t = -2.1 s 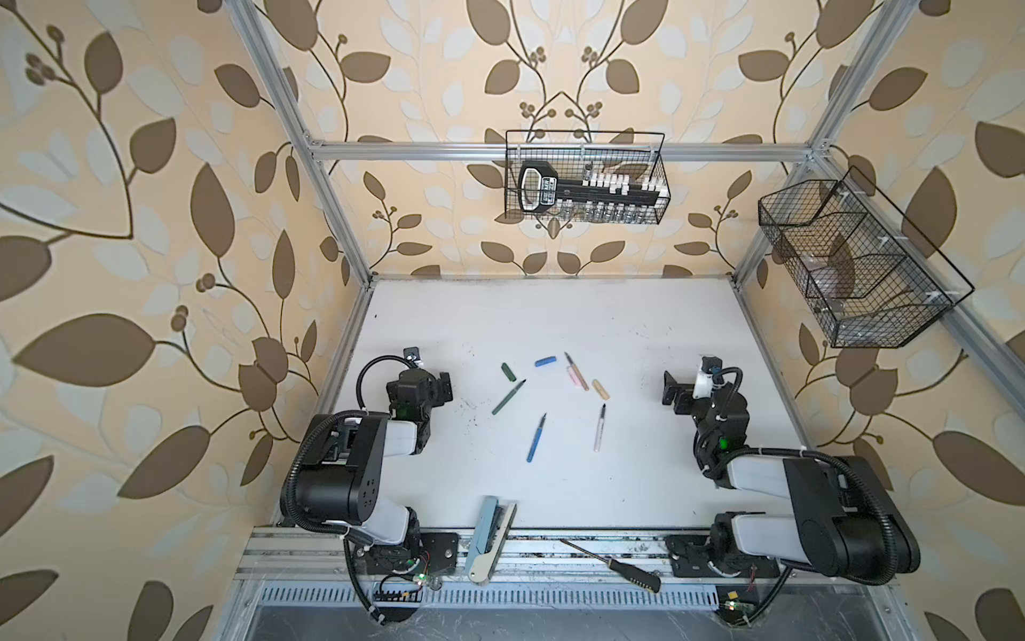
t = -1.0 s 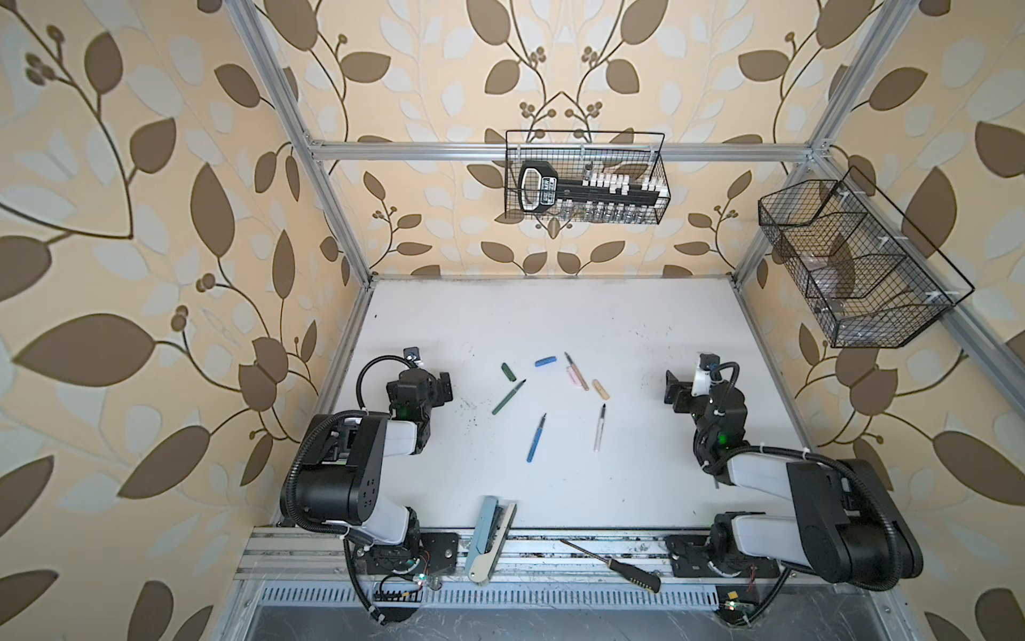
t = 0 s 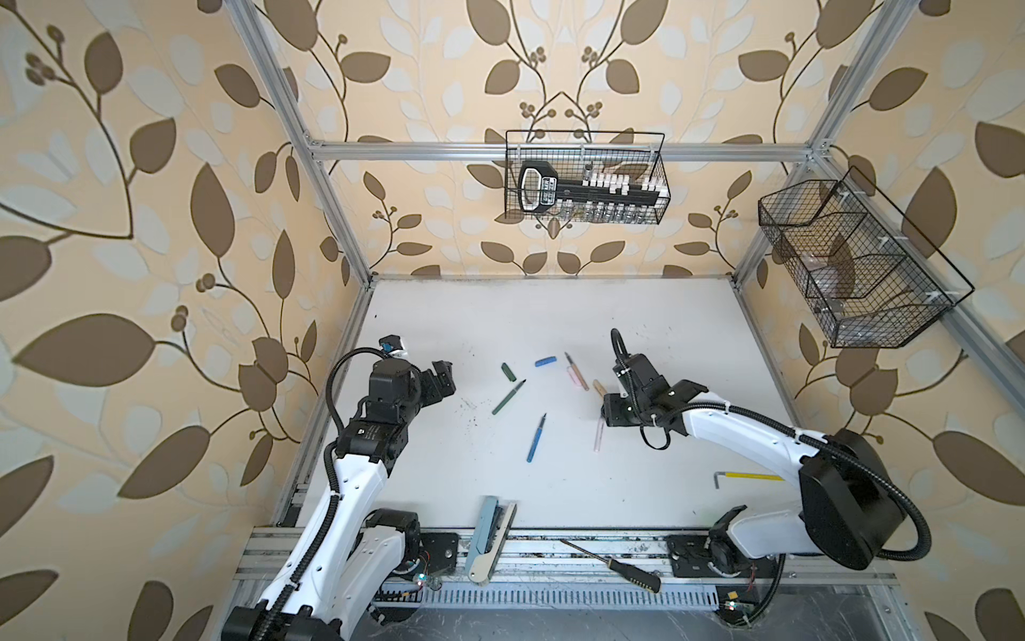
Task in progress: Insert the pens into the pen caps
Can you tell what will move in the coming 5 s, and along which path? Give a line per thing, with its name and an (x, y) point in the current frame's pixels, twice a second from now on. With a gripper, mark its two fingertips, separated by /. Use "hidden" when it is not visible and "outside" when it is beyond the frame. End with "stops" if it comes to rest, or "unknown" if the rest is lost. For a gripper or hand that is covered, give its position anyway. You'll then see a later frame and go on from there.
pink pen: (601, 426) (601, 426) (601, 426) (604, 423) (602, 416) (594, 401) (593, 397) (593, 396) (593, 397) (594, 401) (557, 389)
robot's left gripper: (409, 379)/(448, 366) (426, 382)/(462, 372) (432, 383)/(466, 372) (461, 387)/(494, 383) (506, 401)/(536, 403) (563, 412)/(585, 417) (580, 402)/(596, 406) (588, 406)/(599, 408) (594, 411)/(599, 413) (596, 414)/(599, 415) (557, 407)/(560, 408)
robot's right gripper: (603, 411)/(624, 411) (597, 425)/(613, 424) (594, 419)/(606, 419) (598, 413)/(601, 413) (600, 405)/(602, 405) (594, 387)/(595, 387) (593, 388)/(594, 389) (594, 384)/(594, 384) (595, 386)/(596, 386) (597, 388)/(601, 389) (599, 369)/(610, 370)

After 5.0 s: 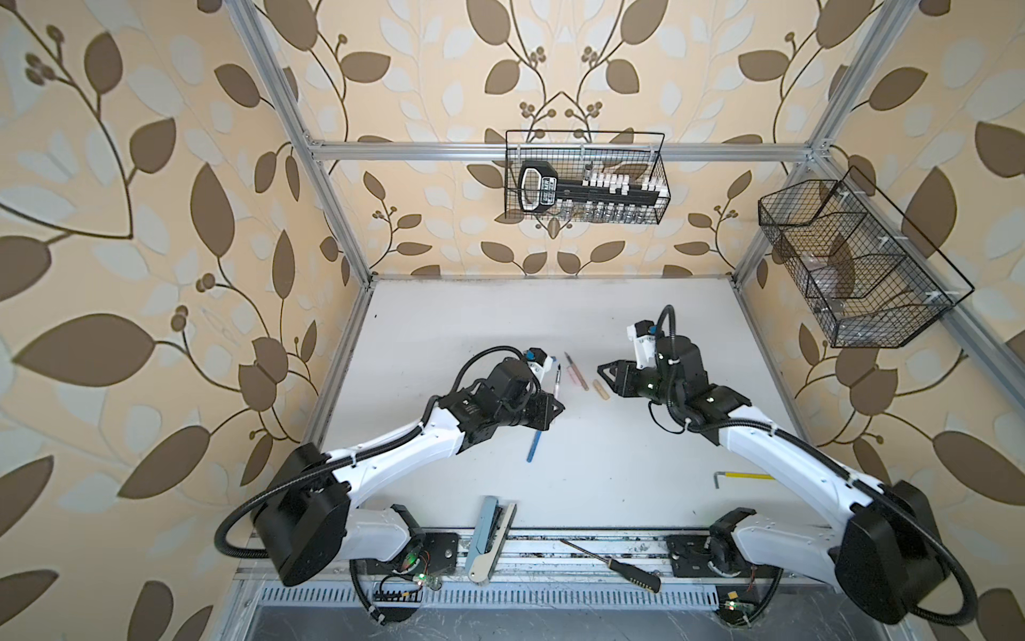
pink pen: (557, 389) (526, 398) stops
robot's left gripper: (557, 407)/(560, 408) (526, 415)/(529, 416) (526, 416)/(529, 417) (523, 419)/(527, 420) stops
robot's right gripper: (599, 369)/(610, 370) (573, 405)/(587, 404) (568, 397)/(583, 397) (569, 382)/(586, 382) (565, 375)/(580, 372) (561, 374)/(575, 371) (550, 382)/(561, 379) (571, 396)/(582, 393) (570, 380)/(580, 376) stops

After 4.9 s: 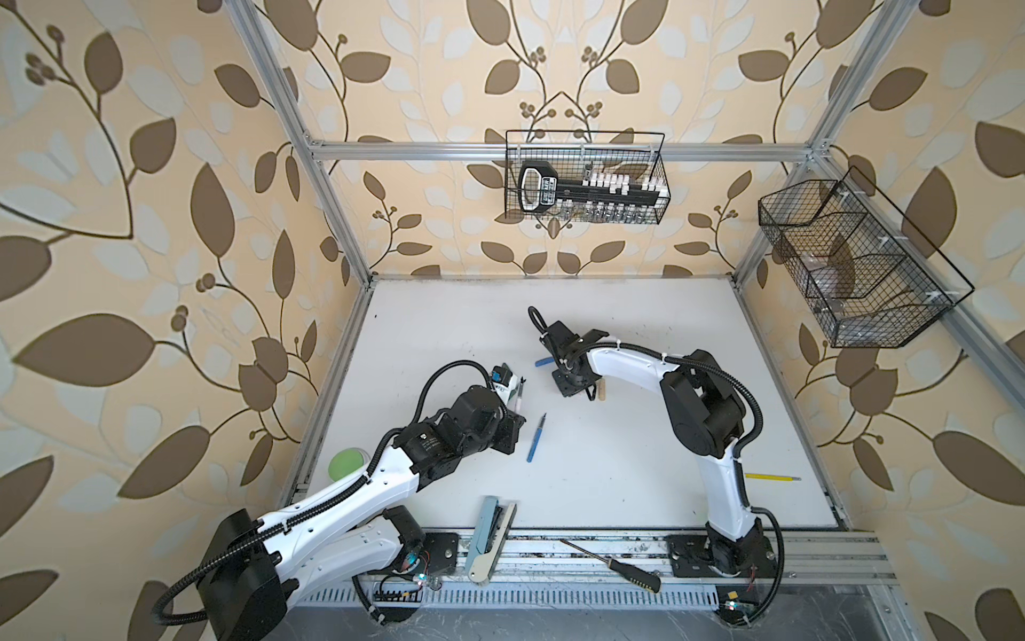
pink pen: (519, 402) (526, 404) (541, 403) (560, 401) (567, 399) (565, 397) (562, 395) stops
robot's left gripper: (518, 419)/(521, 420) (522, 418)/(526, 420) (548, 425)/(551, 427) (563, 421)/(566, 423) (565, 417)/(568, 419) (562, 417)/(565, 419) (560, 411)/(563, 413) stops
robot's right gripper: (572, 386)/(579, 382) (572, 385)/(577, 383) (584, 372)/(589, 372) (591, 358)/(593, 359) (580, 350)/(582, 350) (576, 344)/(578, 345) (573, 346)/(574, 346) stops

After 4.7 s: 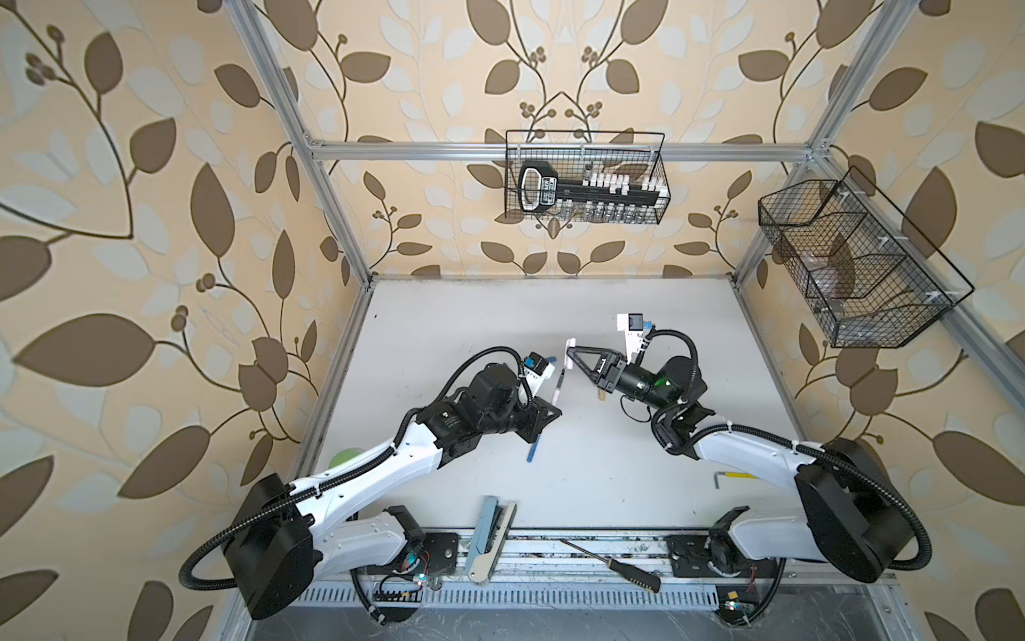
pink pen: (559, 389) (560, 392) (561, 387) (541, 379) (491, 359) (481, 356) (439, 309) (422, 307) (422, 311) (427, 323) (429, 328)
pink pen cap: (570, 353) (574, 350) (572, 399) hidden hidden hidden (381, 447) stops
robot's left gripper: (555, 410)/(558, 412) (560, 408)/(563, 410) (562, 401)/(565, 403) (540, 389)/(543, 391) (489, 373)/(493, 374) (491, 376)/(495, 377) (439, 328)/(444, 328) (420, 328)/(424, 327) (431, 332)/(435, 331) (435, 346)/(439, 346) (437, 350)/(441, 350)
robot's right gripper: (568, 350)/(569, 350) (572, 348)/(573, 347) (576, 341)/(579, 339) (608, 348)/(619, 348) (566, 414)/(579, 409) (552, 401)/(566, 395) (487, 429)/(499, 413) (414, 444)/(428, 422) (396, 455)/(412, 431) (384, 459)/(402, 435) (381, 453)/(396, 436)

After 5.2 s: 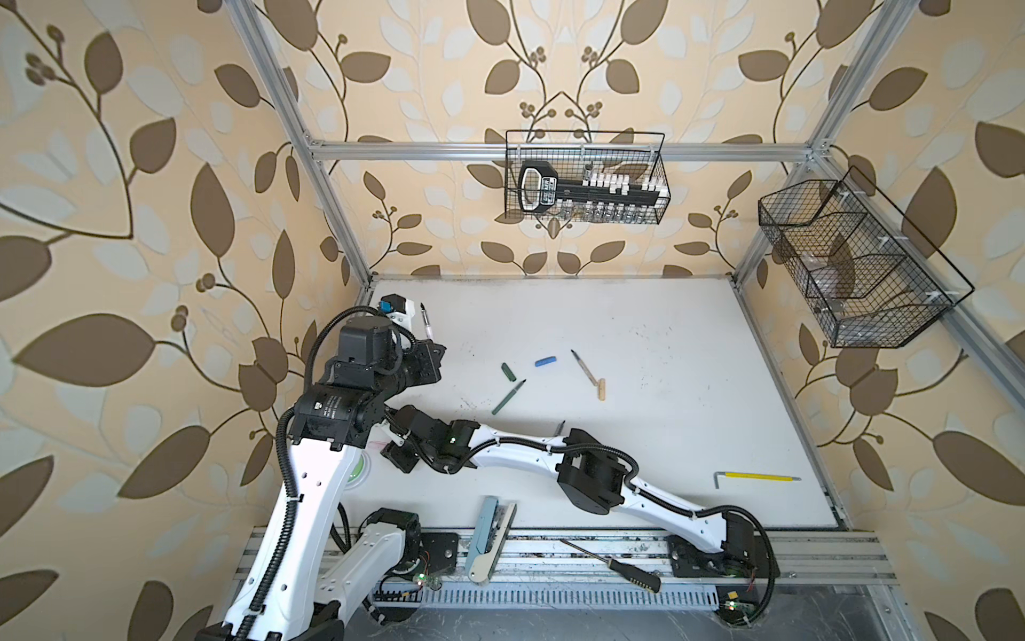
pink pen: (429, 329) (428, 329) (428, 330) (432, 330) (480, 366) (540, 412) stops
robot's left gripper: (437, 350)/(442, 350) (437, 351)/(441, 350) (436, 352)/(440, 351) (440, 352)/(444, 352) (454, 357)/(458, 356) (531, 409)/(535, 410) (534, 422)/(549, 426) (500, 397)/(540, 403) (384, 436)/(425, 410) (366, 460)/(396, 423) (369, 458)/(395, 422)
robot's right gripper: (383, 451)/(396, 436) (403, 438)/(408, 433) (387, 444)/(404, 419) (381, 455)/(399, 427) (469, 435)/(492, 411) (605, 405)/(635, 399) (637, 415)/(666, 415) (626, 414)/(655, 408) (599, 398)/(625, 391) (569, 402)/(594, 392) (567, 401)/(592, 391)

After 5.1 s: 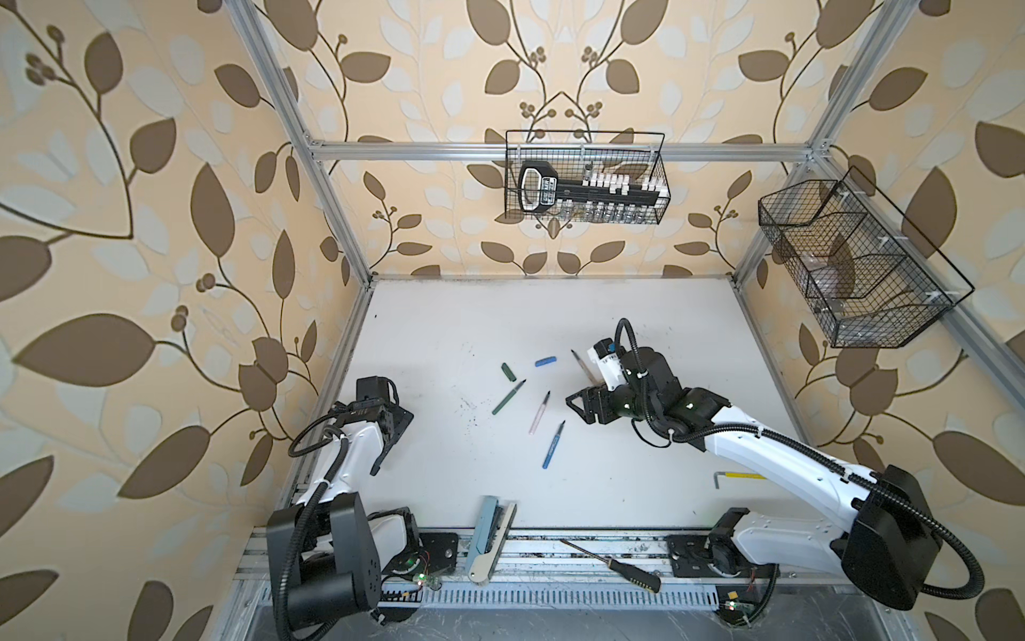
robot's left gripper: (371, 461)/(396, 424) (375, 444)/(400, 409) (392, 410)/(416, 380) (408, 413)/(435, 385) (380, 433)/(410, 403) (378, 437)/(407, 407) (401, 421)/(428, 392) (393, 439)/(424, 410) (377, 434)/(409, 405) (385, 434)/(415, 406) (393, 444)/(420, 412)
robot's right gripper: (567, 401)/(592, 391) (570, 397)/(596, 388) (572, 395)/(597, 386) (581, 397)/(606, 388) (595, 409)/(618, 399) (601, 411)/(622, 404) (603, 412)/(624, 406) (606, 411)/(626, 404) (609, 417)/(629, 411) stops

